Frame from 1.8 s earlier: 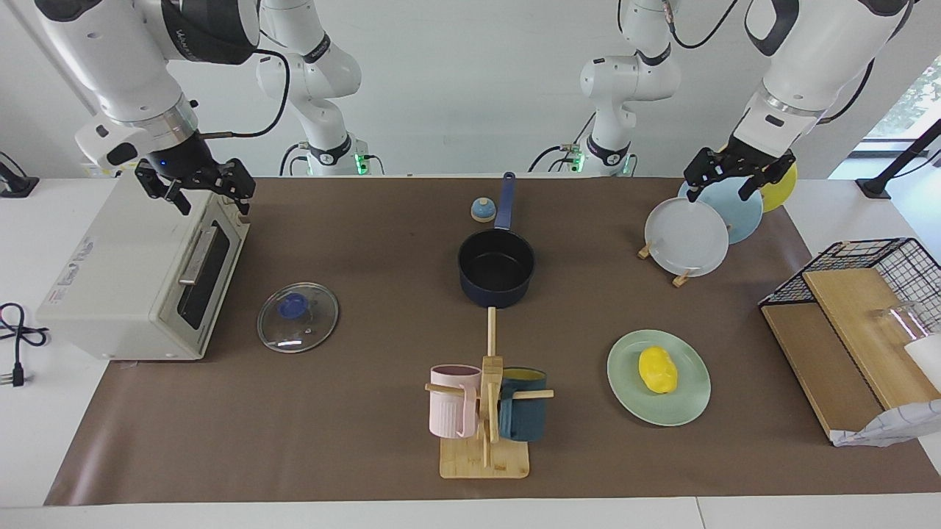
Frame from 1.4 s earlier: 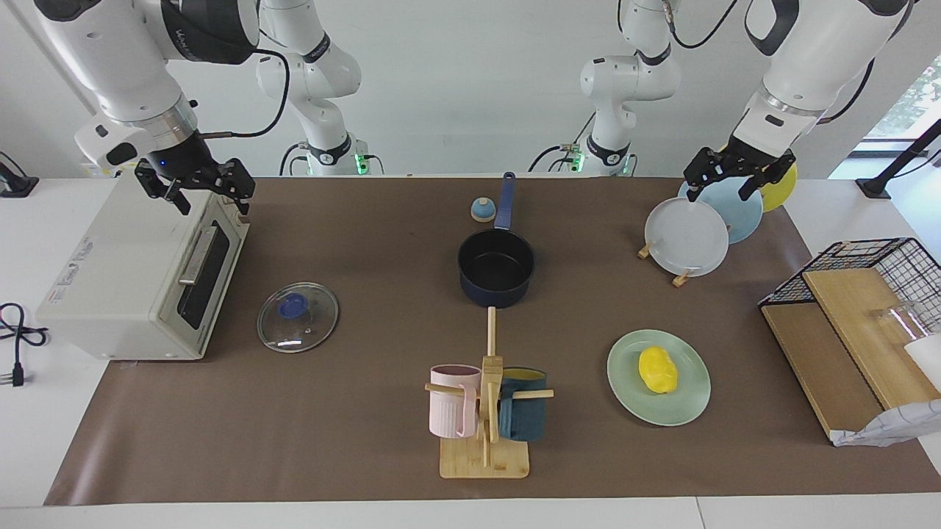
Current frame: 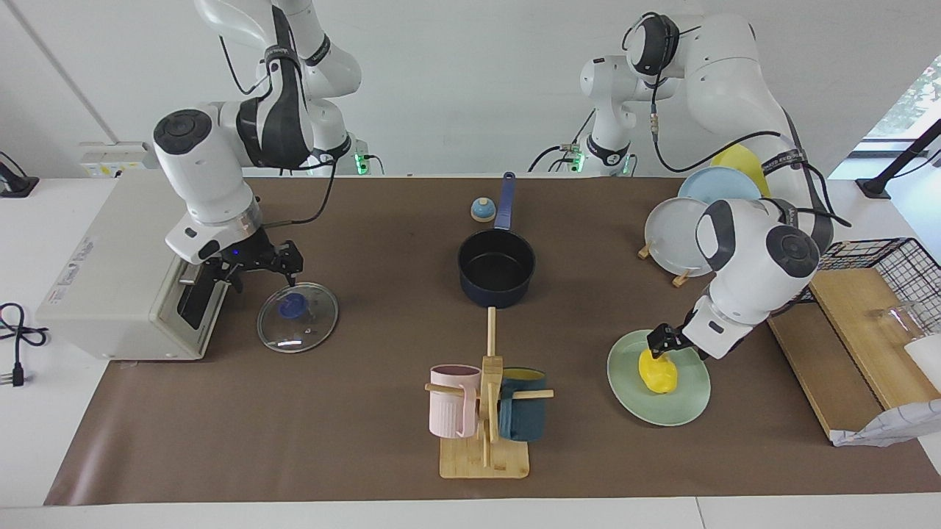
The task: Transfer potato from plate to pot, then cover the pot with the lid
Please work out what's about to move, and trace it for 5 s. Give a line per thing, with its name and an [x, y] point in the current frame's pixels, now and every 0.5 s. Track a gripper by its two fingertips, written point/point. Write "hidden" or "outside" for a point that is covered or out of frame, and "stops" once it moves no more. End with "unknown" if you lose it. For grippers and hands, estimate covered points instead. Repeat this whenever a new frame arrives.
yellow potato: [657, 370] [657, 370] [657, 370] [662, 364] [653, 326] [580, 255] [515, 246] [499, 253] [497, 259] stops
glass lid with blue knob: [297, 317] [297, 317] [297, 317] [297, 317] [297, 317] [297, 317] [296, 317] [296, 313] [309, 300] [327, 287] [336, 285]
robot's left gripper: [657, 354]/[700, 355] [644, 370]/[687, 372] [640, 372]/[682, 373] [645, 376]/[674, 377] [656, 332]/[686, 329] [547, 253]/[576, 249] [484, 252]/[511, 250] [483, 261]/[508, 260] [480, 267]/[506, 266] [481, 266]/[507, 267] [476, 263]/[514, 265]
robot's right gripper: [242, 289]/[290, 283] [274, 303]/[318, 296] [267, 312]/[311, 304] [272, 313]/[312, 306] [273, 313]/[312, 305] [273, 313]/[310, 306] [277, 313]/[307, 308] [275, 310]/[306, 303] [295, 288]/[327, 281] [312, 279]/[345, 273] [316, 279]/[348, 273]

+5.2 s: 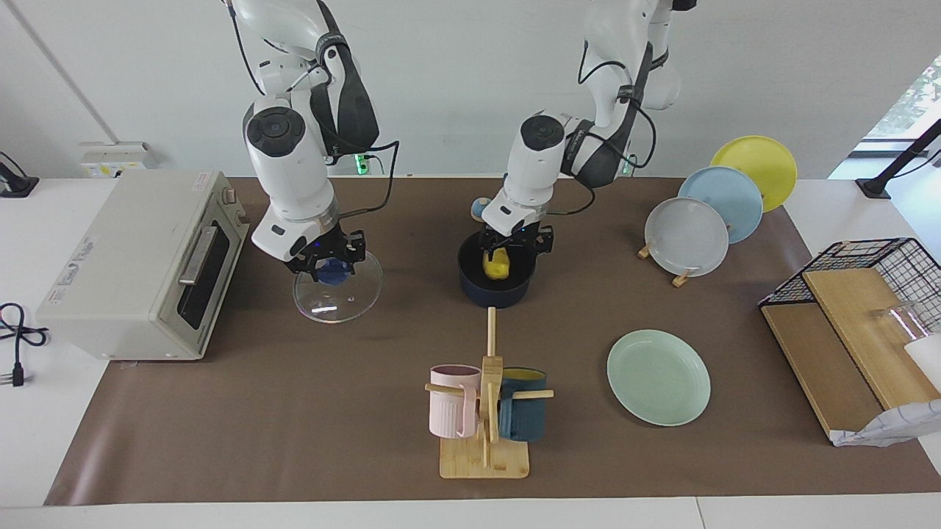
glass lid with blue knob: [337, 285] [351, 282] [444, 251] [492, 241] [509, 252] [499, 258] stops
robot's left gripper: [492, 259]/[531, 260] [593, 223]/[640, 222] [691, 213]/[739, 214] [690, 202]/[740, 204] [690, 197]/[739, 196] [693, 198]/[743, 198] [693, 198]/[742, 198] [697, 201]/[747, 200] stops
robot's right gripper: [318, 278]/[350, 272] [345, 272]/[376, 267] [433, 239]/[465, 238] [495, 231]/[525, 231] [494, 243]/[524, 244] [487, 248]/[516, 250] [483, 249]/[511, 251] stops

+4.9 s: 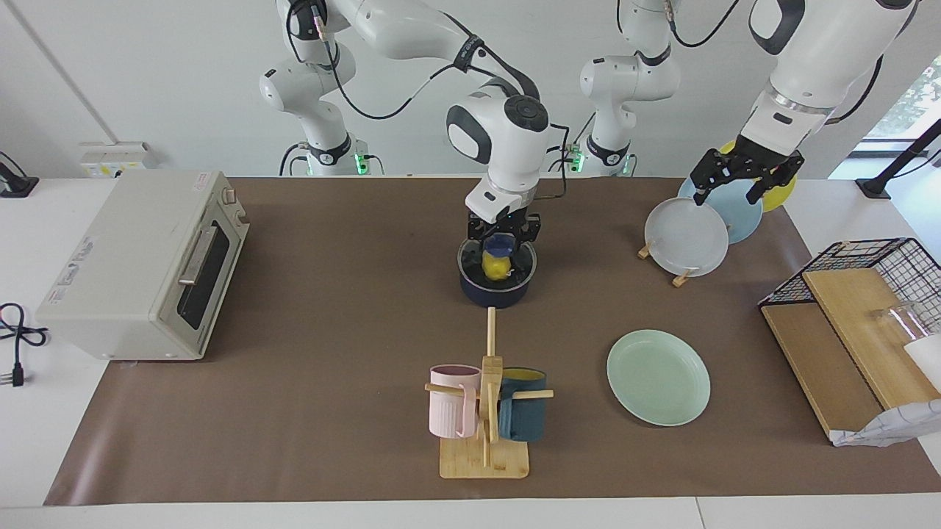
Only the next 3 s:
robot's right gripper: [480, 250]/[516, 251] [458, 249]/[502, 252] [326, 222]/[377, 223] [240, 190]/[294, 191] [216, 192]/[270, 194] [193, 195]/[247, 196] [195, 197]/[249, 197]

